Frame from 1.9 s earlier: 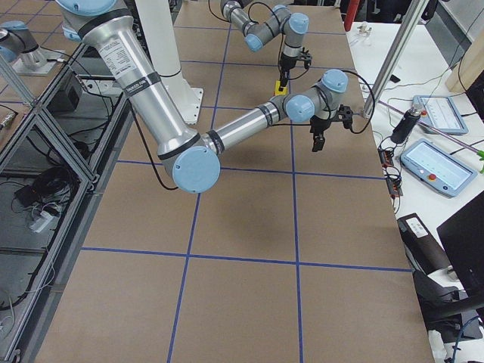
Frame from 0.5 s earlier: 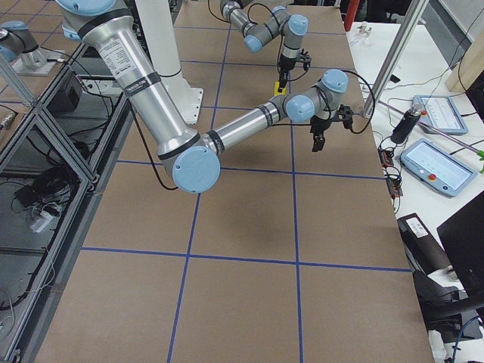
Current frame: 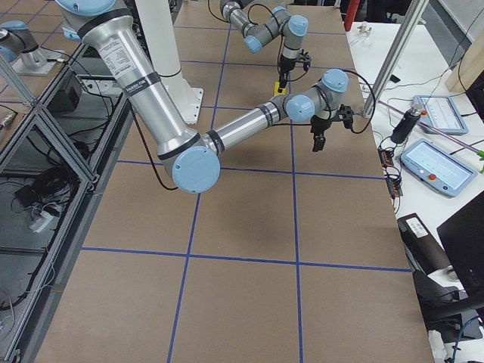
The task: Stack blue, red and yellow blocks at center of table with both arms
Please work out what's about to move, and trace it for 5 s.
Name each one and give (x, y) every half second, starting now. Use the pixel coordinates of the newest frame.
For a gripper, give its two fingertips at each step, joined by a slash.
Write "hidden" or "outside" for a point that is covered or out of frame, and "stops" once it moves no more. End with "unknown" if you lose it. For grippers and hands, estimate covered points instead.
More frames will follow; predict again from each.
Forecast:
robot's left gripper: (280, 86)/(279, 92) (276, 87)/(275, 96) (276, 85)/(275, 96) (281, 76)/(281, 86) (284, 44)/(282, 53) (288, 13)/(286, 22) outside/(290, 7) outside outside stops
robot's right gripper: (313, 133)/(315, 150) (314, 133)/(316, 151) (315, 133)/(317, 150) (315, 131)/(317, 149) (316, 137)/(318, 155) (313, 162)/(317, 182) (301, 198)/(303, 221) (298, 210)/(298, 236) (295, 213)/(293, 239) (292, 217)/(291, 243) (291, 222)/(289, 248)

